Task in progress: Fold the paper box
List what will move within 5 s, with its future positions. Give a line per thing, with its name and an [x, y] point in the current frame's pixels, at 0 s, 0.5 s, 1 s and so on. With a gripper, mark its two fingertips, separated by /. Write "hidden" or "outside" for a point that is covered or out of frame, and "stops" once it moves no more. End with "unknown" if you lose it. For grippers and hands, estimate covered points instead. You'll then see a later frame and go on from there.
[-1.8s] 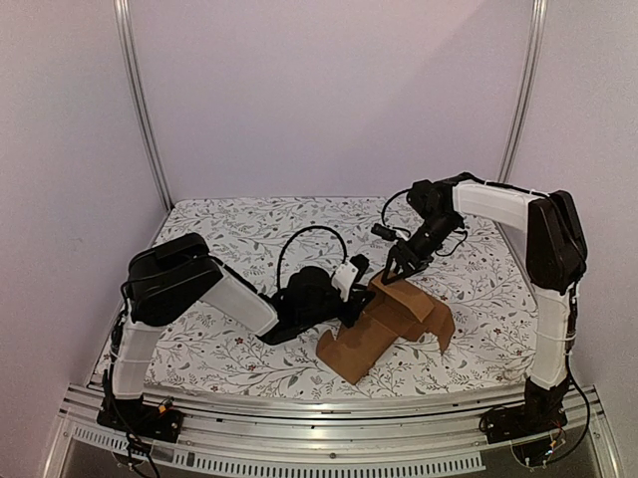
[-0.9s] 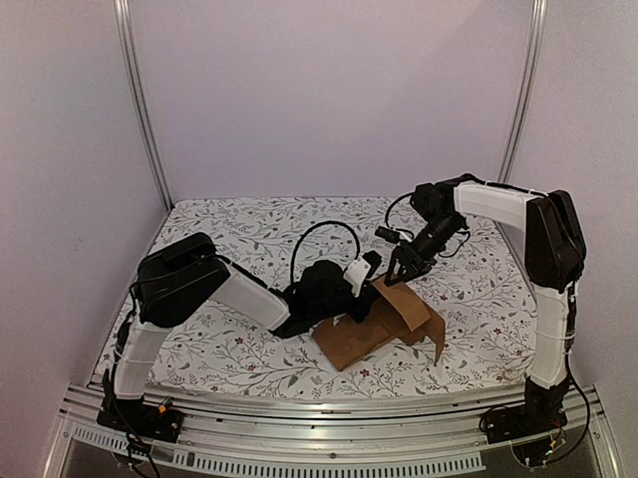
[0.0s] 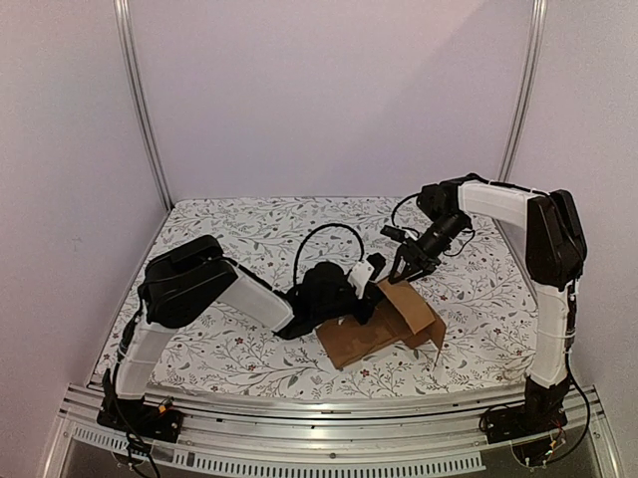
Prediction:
brown cardboard box: [383, 322] [381, 323] [379, 325] [377, 327] [378, 325] [373, 329] [370, 325] [370, 322] stops
robot's left gripper: [388, 292]/[388, 293] [369, 293]/[370, 293] [358, 304]/[365, 309] [372, 302]/[377, 306] [373, 301]/[381, 306] [358, 300]/[370, 311] [351, 289]/[365, 303] [359, 297]/[367, 304] [366, 289]/[372, 295] [372, 291]/[373, 292] [365, 289]/[366, 290]
robot's right gripper: [391, 282]/[401, 283] [405, 268]/[414, 274] [392, 279]/[399, 286] [393, 283]/[400, 291] [393, 285]/[400, 293] [393, 289]/[400, 297] [393, 289]/[399, 296] [393, 289]/[399, 296] [391, 289]/[397, 297] [390, 289]/[396, 297] [384, 283]/[389, 292]

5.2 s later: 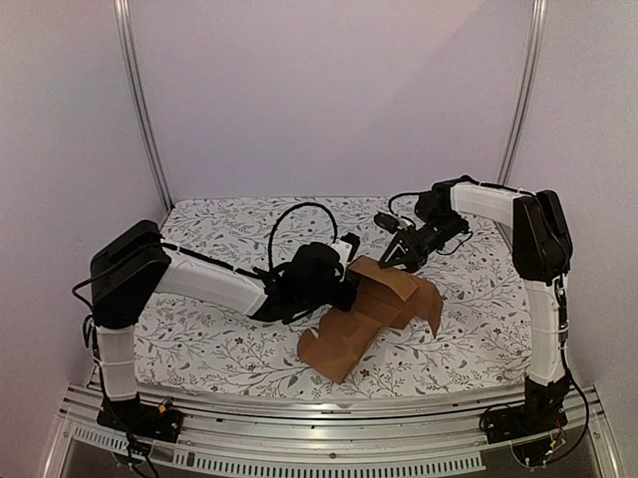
brown cardboard box: [369, 312] [324, 329] [310, 347] [313, 350] [318, 350] [319, 352] [330, 363] [330, 363] [330, 363] stops
robot's left gripper: [357, 281]/[358, 281] [324, 298]/[325, 299] [300, 329]/[301, 329] [304, 333]/[306, 335] [310, 335]/[310, 335] [314, 333]/[314, 334] [312, 311]/[323, 328] [331, 308]/[336, 329] [344, 323]/[346, 342] [298, 295]/[312, 312] [302, 326]/[307, 330]
robot's right gripper: [382, 266]/[383, 275] [417, 243]/[417, 253] [420, 253]/[424, 261] stops

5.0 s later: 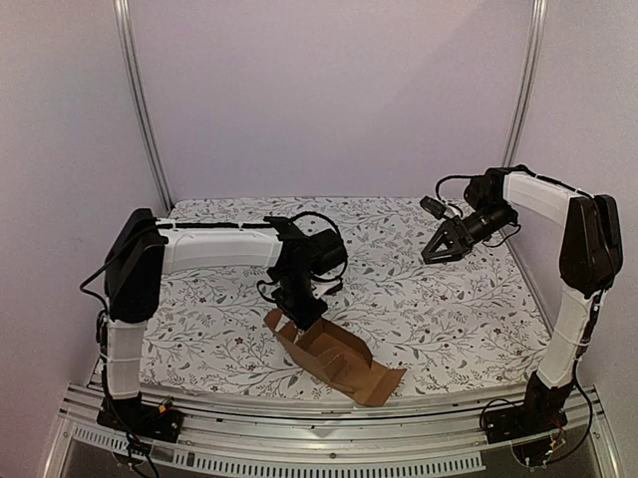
brown cardboard box: [334, 360] [336, 360] [335, 357] [334, 347] [352, 357] [353, 359] [353, 351] [349, 325] [346, 310] [345, 306] [341, 295]
robot's left gripper: [301, 324]/[308, 330] [310, 312]/[310, 312] [299, 310]/[315, 321] [314, 320]/[314, 320] [301, 287]/[318, 297] [297, 328]/[319, 336] [309, 343]/[312, 344] [326, 295]/[326, 296] [313, 265]/[332, 274] [305, 279]/[321, 287] [316, 281]/[316, 281]

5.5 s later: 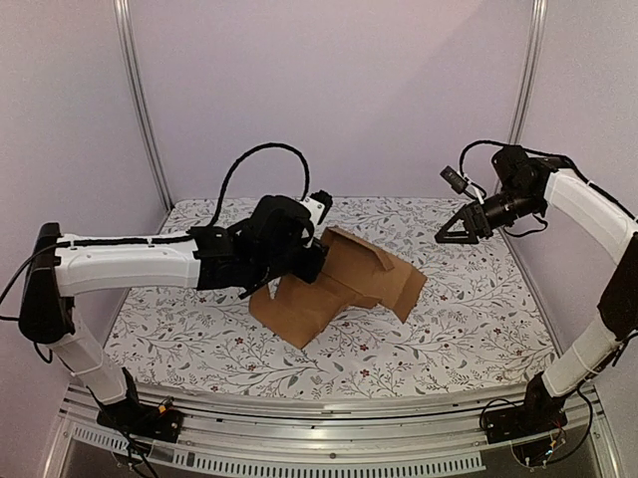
brown cardboard box: [337, 284] [337, 287] [325, 290] [327, 289] [327, 283] [328, 291] [331, 292] [333, 298] [335, 302] [335, 304] [339, 306]
robot's left gripper: [320, 246]/[320, 246] [315, 251]/[315, 251] [311, 257]/[311, 257] [307, 258]/[307, 258] [309, 265]/[309, 265] [317, 273]/[317, 273] [324, 277]/[324, 277] [331, 280]/[331, 280] [320, 283]/[320, 283] [318, 281]/[318, 281] [329, 278]/[329, 278]
robot's right gripper: [436, 240]/[441, 235] [407, 276]/[412, 273] [379, 303]/[381, 295] [397, 300]/[400, 286] [394, 326]/[391, 308] [381, 313]/[381, 304] [376, 299]/[377, 292] [373, 305]/[374, 297] [400, 273]/[401, 260] [423, 270]/[429, 258] [399, 264]/[405, 252]

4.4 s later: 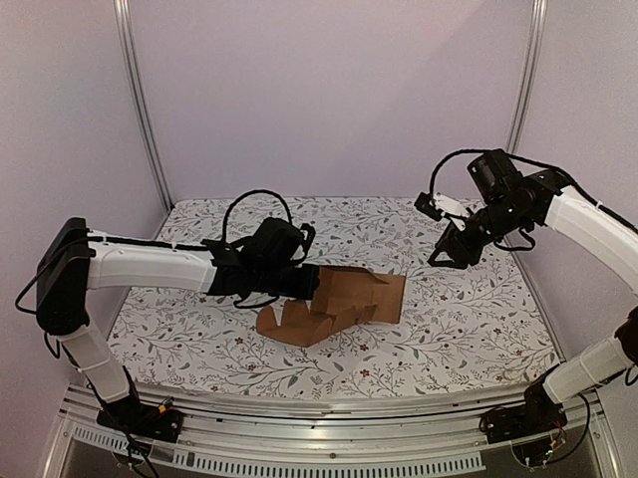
brown cardboard box: [334, 304] [338, 306] [344, 305] [351, 302] [349, 302] [337, 311] [334, 289] [331, 293] [339, 293] [348, 293] [356, 293]
robot's left gripper: [318, 283]/[318, 283] [324, 280]/[324, 280] [334, 278]/[334, 278] [341, 278]/[341, 278] [335, 275]/[335, 275] [324, 281]/[324, 281] [316, 257]/[316, 257] [321, 264]/[321, 264] [321, 262]/[321, 262] [325, 261]/[325, 261] [327, 260]/[327, 260]
robot's right gripper: [428, 264]/[435, 250] [405, 260]/[411, 250] [394, 287]/[397, 273] [390, 282]/[393, 274] [392, 278]/[398, 265] [428, 261]/[436, 252] [410, 281]/[413, 276] [390, 288]/[390, 282] [381, 284]/[387, 280] [373, 276]/[383, 275] [370, 269]/[382, 268]

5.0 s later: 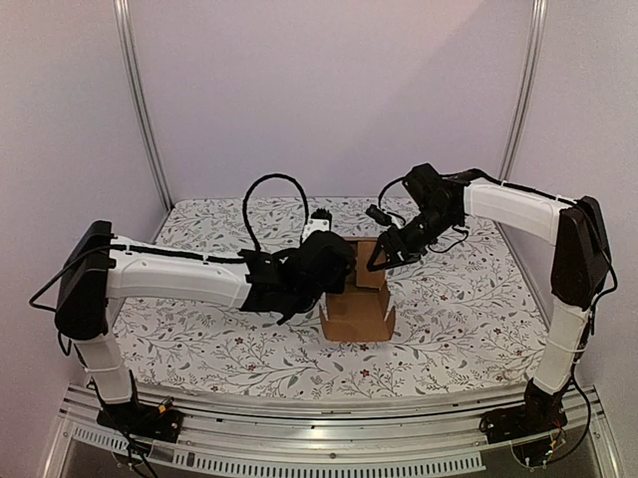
brown cardboard box: [357, 293] [365, 292] [379, 287] [384, 285] [386, 292] [387, 293] [388, 296] [402, 309] [374, 322] [367, 326] [367, 326]
robot's left gripper: [328, 260]/[328, 260] [329, 260]/[329, 260] [335, 262]/[341, 261] [307, 261]/[333, 258] [284, 278]/[308, 278] [335, 276]/[351, 276] [329, 283]/[347, 280] [265, 289]/[287, 284] [246, 277]/[269, 275] [289, 255]/[311, 262] [312, 289]/[330, 295]
robot's right gripper: [369, 269]/[381, 268] [370, 265]/[379, 263] [371, 260]/[375, 259] [376, 256]/[378, 256] [366, 269]/[368, 268] [364, 273]/[366, 272] [368, 276]/[370, 275] [379, 292]/[380, 290] [360, 319]/[363, 305] [384, 243]/[390, 218] [454, 298]/[469, 277]

